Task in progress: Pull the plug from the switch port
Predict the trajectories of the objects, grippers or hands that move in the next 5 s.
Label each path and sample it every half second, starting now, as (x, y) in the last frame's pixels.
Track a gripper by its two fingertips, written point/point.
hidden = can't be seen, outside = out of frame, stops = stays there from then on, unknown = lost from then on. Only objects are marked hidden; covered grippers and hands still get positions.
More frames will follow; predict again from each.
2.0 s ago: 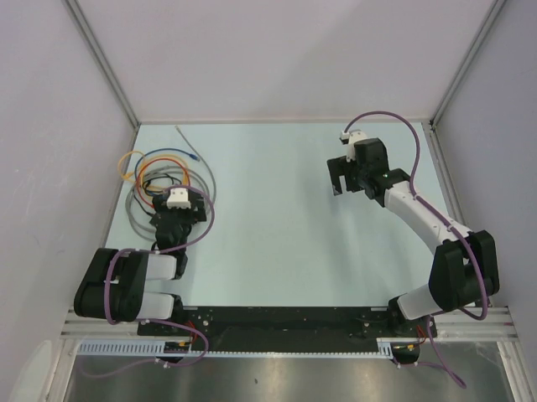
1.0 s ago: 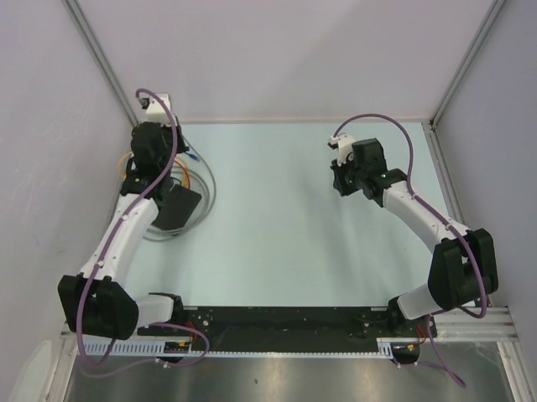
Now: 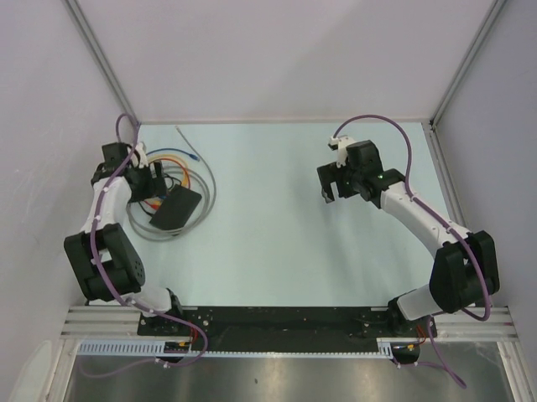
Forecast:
black network switch: (176, 209) (176, 209) (176, 209) (192, 209) (218, 207) (223, 207) (234, 209) (263, 214) (282, 220) stops
coiled grey cable: (171, 199) (171, 199) (171, 199) (183, 202) (203, 204) (208, 206) (220, 209) (253, 214) (272, 219) stops
blue ethernet cable: (156, 168) (156, 168) (156, 168) (160, 172) (163, 186) (163, 197) (172, 201) (198, 204) (215, 207) stops
yellow ethernet cable: (138, 172) (138, 172) (138, 172) (144, 179) (156, 194) (160, 201) (170, 204) (199, 206) (217, 209) stops
yellow ethernet cable: (161, 173) (161, 173) (161, 173) (165, 178) (173, 194) (175, 198) (185, 200) (214, 201) (231, 203) stops
yellow ethernet cable: (161, 181) (161, 181) (161, 181) (168, 186) (179, 200) (181, 204) (192, 205) (222, 206) (239, 209) stops
red ethernet cable: (161, 181) (161, 181) (161, 181) (168, 186) (179, 197) (182, 200) (192, 202) (223, 203) (240, 208) stops
black power cable: (154, 192) (154, 192) (154, 192) (162, 196) (177, 205) (183, 208) (194, 209) (223, 211) (241, 215) stops
robot's left gripper: (146, 198)/(168, 193) (150, 213)/(170, 213) (157, 210)/(174, 211) (175, 214)/(190, 216) (210, 221)/(224, 227) (170, 175)/(189, 173) (173, 201)/(189, 195) (218, 196)/(234, 195) (239, 191)/(258, 193) (250, 202)/(260, 222) (253, 204)/(261, 218)
robot's right gripper: (323, 193)/(347, 184) (320, 195)/(344, 186) (321, 195)/(345, 185) (321, 196)/(344, 187) (321, 195)/(344, 186) (285, 190)/(304, 180) (253, 188)/(269, 179) (279, 206)/(297, 198) (302, 197)/(319, 187) (290, 212)/(290, 212) (287, 211)/(287, 211)

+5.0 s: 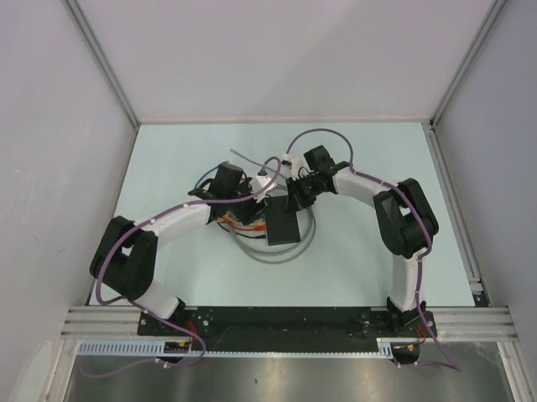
black power cable: (241, 214) (237, 209) (237, 212) (237, 212) (235, 212) (231, 211) stops
robot's left gripper: (253, 205)/(260, 217) (244, 205)/(248, 207) (239, 210)/(252, 211) (259, 203)/(261, 205) (256, 212)/(262, 214) (252, 204)/(260, 208) (255, 199)/(262, 202) (256, 205)/(262, 206) (260, 206)/(263, 206) stops
robot's right gripper: (286, 212)/(286, 212) (286, 214)/(286, 214) (284, 214)/(284, 214) (285, 213)/(285, 213) (285, 213)/(285, 213) (285, 212)/(285, 212) (285, 212)/(285, 212) (285, 212)/(285, 212) (283, 213)/(283, 213) (282, 213)/(282, 213) (272, 209)/(272, 209)

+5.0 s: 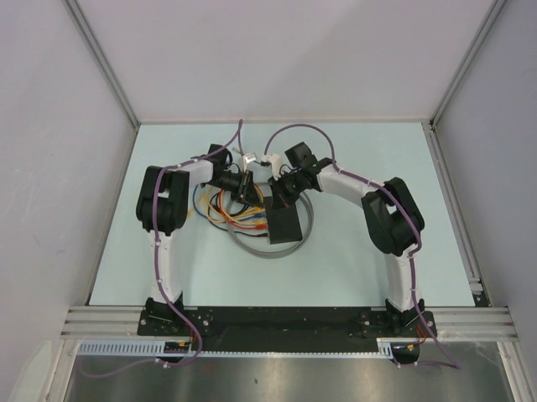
blue ethernet cable: (216, 207) (216, 207) (216, 207) (216, 207) (215, 207) (214, 207) (214, 207) (214, 207) (214, 207) (210, 206) (199, 213)
yellow ethernet cable: (220, 209) (220, 209) (220, 209) (220, 209) (218, 210) (216, 211) (218, 212) (221, 214) (220, 213) (200, 211) (158, 210)
robot's left gripper: (262, 207)/(264, 207) (262, 207)/(263, 207) (261, 206)/(262, 206) (262, 207)/(262, 207) (261, 207)/(261, 207) (254, 202)/(254, 202) (253, 184)/(255, 185) (206, 164)/(222, 168) (206, 208)/(215, 208) (177, 199)/(177, 199) (142, 184)/(156, 194)

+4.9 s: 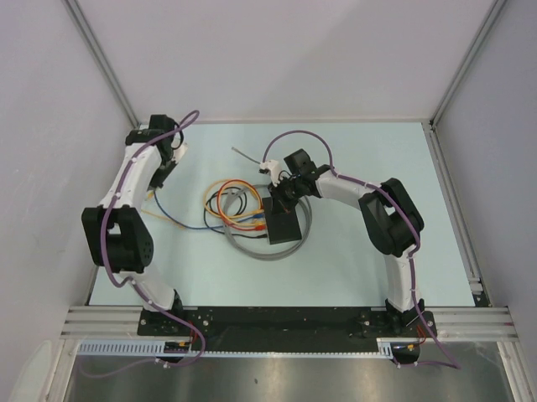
robot's left gripper: (145, 186)/(149, 189) (163, 154)/(183, 162) (238, 186)/(244, 187) (253, 202)/(257, 202) (256, 209)/(261, 210) stops

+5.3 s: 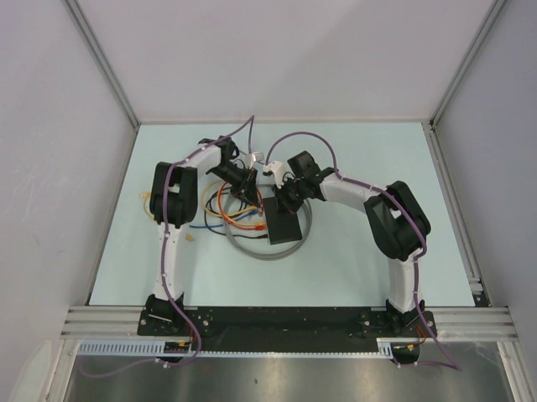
yellow ethernet cable: (229, 199) (229, 199) (229, 199) (229, 199) (227, 198) (227, 198) (227, 198) (225, 198) (196, 192) (172, 187) (175, 190)
robot's left gripper: (259, 207)/(260, 207) (255, 205)/(259, 205) (229, 177)/(239, 182) (201, 193)/(214, 194) (204, 186)/(204, 186) (145, 144)/(145, 144) (184, 180)/(197, 181) (203, 196)/(205, 196) (171, 176)/(171, 176) (148, 165)/(158, 170) (202, 169)/(213, 175)

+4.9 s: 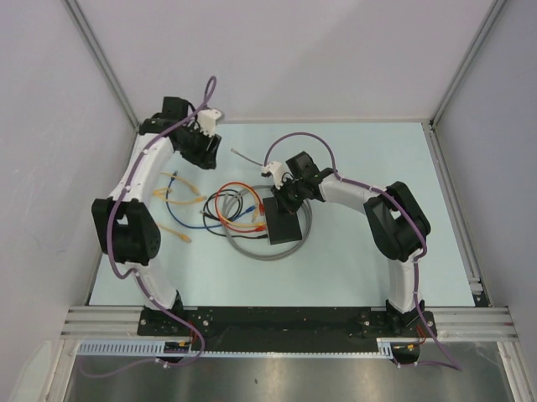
blue ethernet cable: (201, 211) (201, 211) (201, 211) (188, 218) (176, 217) stops
robot's left gripper: (203, 160)/(214, 166) (187, 219)/(201, 224) (192, 222)/(200, 228) (188, 232)/(188, 232) (163, 217)/(163, 217) (216, 172)/(223, 181) (261, 213)/(267, 214) (263, 215)/(268, 215) (262, 223)/(265, 223) stops
robot's right gripper: (278, 213)/(278, 213) (278, 213)/(278, 213) (278, 213)/(278, 213) (278, 213)/(278, 213) (278, 213)/(278, 213) (279, 213)/(279, 213) (287, 221)/(287, 221) (288, 225)/(288, 225) stops

